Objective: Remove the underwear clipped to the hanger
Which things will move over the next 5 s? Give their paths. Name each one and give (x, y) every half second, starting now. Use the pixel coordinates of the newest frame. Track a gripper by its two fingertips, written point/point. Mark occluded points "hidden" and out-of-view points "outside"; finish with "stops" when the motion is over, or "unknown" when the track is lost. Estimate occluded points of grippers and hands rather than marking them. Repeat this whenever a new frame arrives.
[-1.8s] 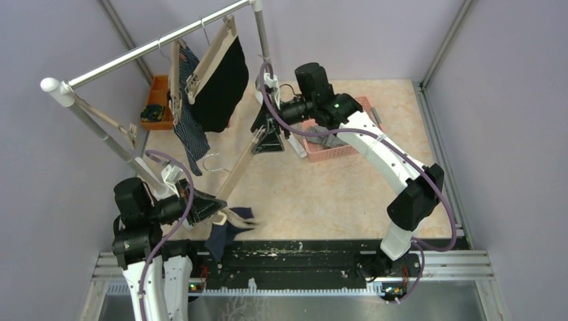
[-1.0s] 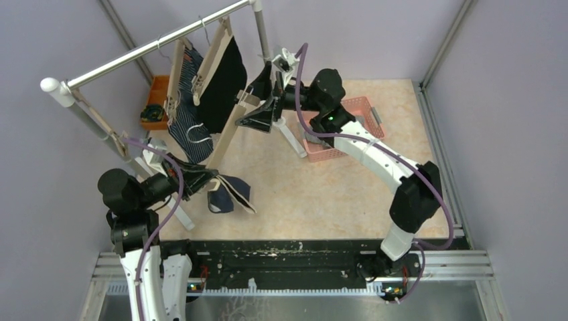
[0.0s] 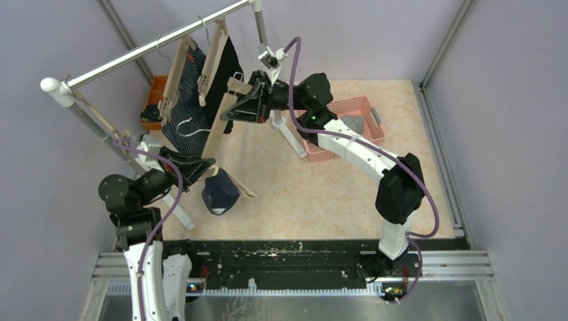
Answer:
navy underwear with cream waistband: (223, 190) (225, 186) (225, 184) (229, 183) (232, 187) (233, 181) (233, 179) (233, 178) (228, 173) (227, 172) (233, 180)
wooden clip hanger: (218, 125) (217, 123) (216, 123) (217, 125) (216, 124) (216, 116) (215, 110) (216, 105) (215, 103) (214, 105) (215, 115)
robot's left gripper: (213, 157)/(213, 157) (213, 155)/(213, 156) (205, 145)/(213, 154) (200, 159)/(212, 168) (203, 160)/(214, 168) (210, 157)/(215, 161) (212, 156)/(212, 156) (207, 149)/(215, 158) (205, 143)/(212, 151) (196, 137)/(206, 146) (181, 133)/(196, 140)
robot's right gripper: (220, 115)/(219, 113) (219, 114)/(219, 112) (218, 113)/(218, 111) (218, 114)/(218, 112) (217, 111)/(217, 110) (216, 103)/(216, 101) (216, 97)/(216, 95) (217, 94)/(217, 91) (218, 91)/(218, 88) (219, 90)/(219, 88) (217, 104)/(217, 102)

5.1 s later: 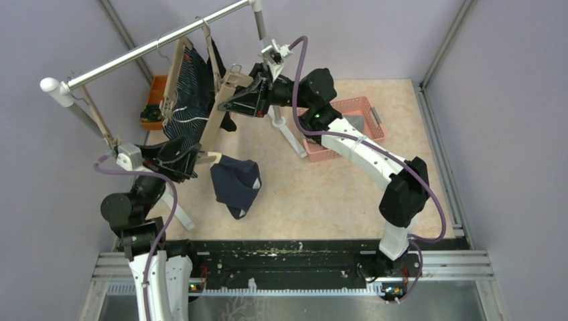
navy underwear with cream waistband: (234, 183) (237, 185) (230, 186) (231, 191) (245, 200) stops
wooden clip hanger: (216, 118) (216, 120) (217, 117) (217, 118) (217, 122) (216, 120) (215, 119) (214, 120) (211, 125) (204, 116) (161, 101)
wooden clip hanger: (95, 114) (97, 116) (97, 117) (99, 116) (104, 115) (106, 115) (106, 115) (103, 116) (100, 117) (105, 115) (105, 115)
robot's left gripper: (185, 135)/(199, 143) (212, 156)/(218, 165) (214, 159)/(215, 161) (205, 147)/(208, 149) (215, 166)/(215, 166) (205, 154)/(218, 169) (203, 144)/(212, 153) (207, 147)/(213, 155) (213, 154)/(214, 155) (209, 150)/(209, 150) (172, 142)/(173, 142)
robot's right gripper: (217, 105)/(217, 103) (217, 106)/(217, 105) (218, 106)/(217, 104) (221, 91)/(221, 89) (217, 107)/(217, 105) (217, 106)/(217, 104) (217, 106)/(217, 104) (215, 108)/(214, 106) (208, 114)/(208, 113) (207, 112)/(205, 102) (214, 112)/(225, 90)

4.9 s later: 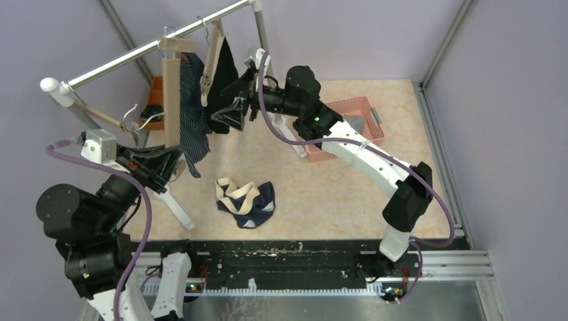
wooden clip hanger: (171, 103) (126, 99) (133, 109) (142, 114) (150, 97) (158, 82) (168, 82) (173, 96) (174, 126) (148, 110) (129, 111)
wooden clip hanger: (106, 115) (102, 115) (100, 112) (98, 110) (92, 104) (90, 101) (100, 107) (98, 115) (108, 126) (93, 128) (100, 123)
striped underwear with wooden hanger: (187, 106) (187, 108) (187, 108) (188, 108) (186, 108) (186, 108) (194, 111) (196, 125) (200, 132) (186, 126) (185, 111)
black underwear with wooden hanger: (219, 77) (218, 78) (218, 79) (218, 80) (215, 79) (214, 79) (218, 81) (219, 86) (224, 91) (213, 87) (218, 85)
white and silver clothes rack: (182, 102) (182, 102) (181, 101) (180, 100) (179, 100) (179, 101) (181, 104) (181, 108) (182, 114) (179, 114) (177, 111)
robot's left gripper: (180, 143)/(181, 143) (146, 132)/(147, 132) (153, 159)/(154, 158) (163, 155)/(163, 154) (165, 127)/(166, 127) (174, 108)/(175, 107) (182, 113)/(183, 113) (182, 129)/(183, 129) (186, 153)/(187, 153) (165, 142)/(166, 142) (156, 147)/(156, 147)
robot's right gripper: (211, 115)/(220, 93) (233, 93)/(251, 68) (239, 104)/(257, 79) (237, 106)/(255, 81) (239, 104)/(258, 79) (239, 104)/(257, 79) (234, 107)/(251, 81) (234, 108)/(251, 81) (231, 113)/(246, 86) stops

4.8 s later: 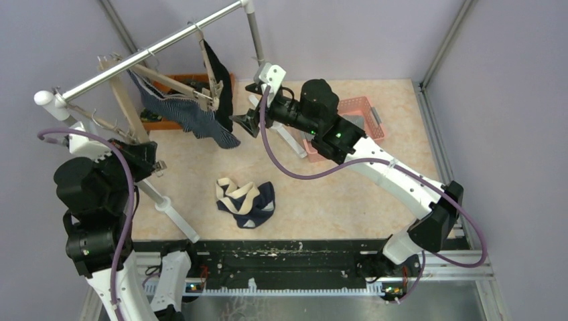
wooden clip hanger: (129, 110) (130, 113) (136, 102) (142, 84) (138, 79) (125, 72) (117, 73) (127, 87) (147, 105) (159, 108) (162, 105)
wooden clip hanger: (102, 124) (95, 121) (76, 119) (58, 124) (54, 133) (55, 140) (56, 140) (59, 138) (66, 135) (91, 132) (110, 130)
striped underwear with wooden hanger: (184, 108) (187, 116) (189, 116) (194, 118) (197, 123) (192, 128) (189, 127) (190, 124) (193, 125) (192, 135) (184, 139)
robot's left gripper: (152, 142)/(153, 142) (151, 156)/(152, 156) (159, 127)/(159, 127) (160, 107)/(161, 107) (158, 112)/(159, 112) (143, 102)/(144, 102) (141, 103)/(142, 103) (141, 113)/(142, 112) (151, 123)/(160, 118) (156, 125)/(156, 125) (164, 129)/(168, 129)

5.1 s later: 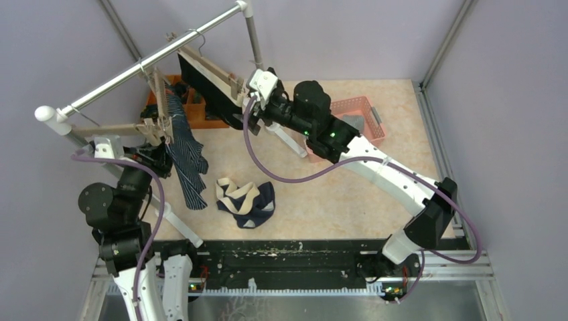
wooden clip hanger: (162, 105) (158, 105) (159, 105) (161, 104) (163, 104) (163, 105) (159, 100) (156, 96) (155, 92) (152, 87) (151, 89)
wooden clip hanger: (113, 130) (97, 136) (103, 138) (102, 139) (97, 139) (97, 137) (96, 132) (95, 122) (94, 109) (98, 102) (132, 130)
striped underwear with wooden hanger: (180, 137) (180, 137) (179, 137) (180, 138) (182, 138) (186, 139) (188, 137) (187, 129) (185, 117) (185, 107) (187, 109)
white and silver clothes rack: (177, 118) (177, 118) (177, 118) (177, 118) (177, 118) (177, 118) (176, 115) (175, 108) (174, 101) (173, 96) (173, 96)
robot's left gripper: (167, 135)/(172, 135) (149, 178)/(150, 178) (131, 205)/(139, 196) (127, 204)/(134, 194) (109, 208)/(118, 197) (117, 195)/(127, 185) (119, 179)/(128, 170) (118, 164)/(124, 159) (114, 147)/(119, 142) (102, 139)/(110, 133) (104, 142)/(118, 133)
robot's right gripper: (233, 114)/(248, 85) (235, 100)/(253, 71) (240, 94)/(260, 65) (241, 87)/(261, 56) (237, 87)/(256, 55) (239, 95)/(256, 64) (243, 92)/(262, 61) (251, 90)/(272, 61) stops

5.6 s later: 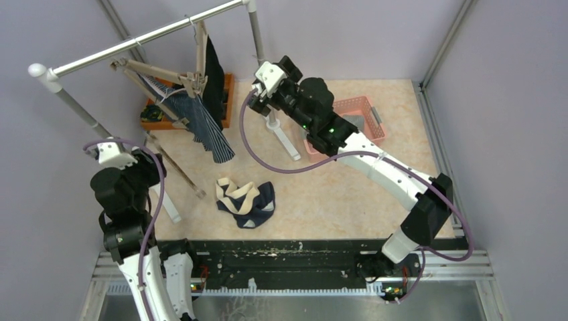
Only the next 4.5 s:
wooden clip hanger: (174, 166) (252, 162) (260, 161) stops
striped underwear with wooden hanger: (189, 110) (187, 110) (175, 115) (180, 114) (176, 113) (185, 110) (193, 110) (192, 105) stops
robot's left gripper: (147, 160)/(159, 154) (158, 161)/(167, 156) (168, 141)/(178, 138) (167, 122)/(178, 121) (184, 115)/(188, 115) (186, 109)/(186, 109) (167, 95)/(167, 95) (169, 115)/(182, 114) (160, 130)/(174, 124) (173, 120)/(189, 114)
robot's right gripper: (251, 91)/(272, 64) (257, 88)/(279, 63) (259, 89)/(281, 64) (258, 92)/(280, 66) (257, 92)/(278, 66) (257, 92)/(279, 65) (262, 96)/(283, 71) (262, 97)/(284, 72) (262, 98)/(284, 73) (263, 101)/(285, 75)

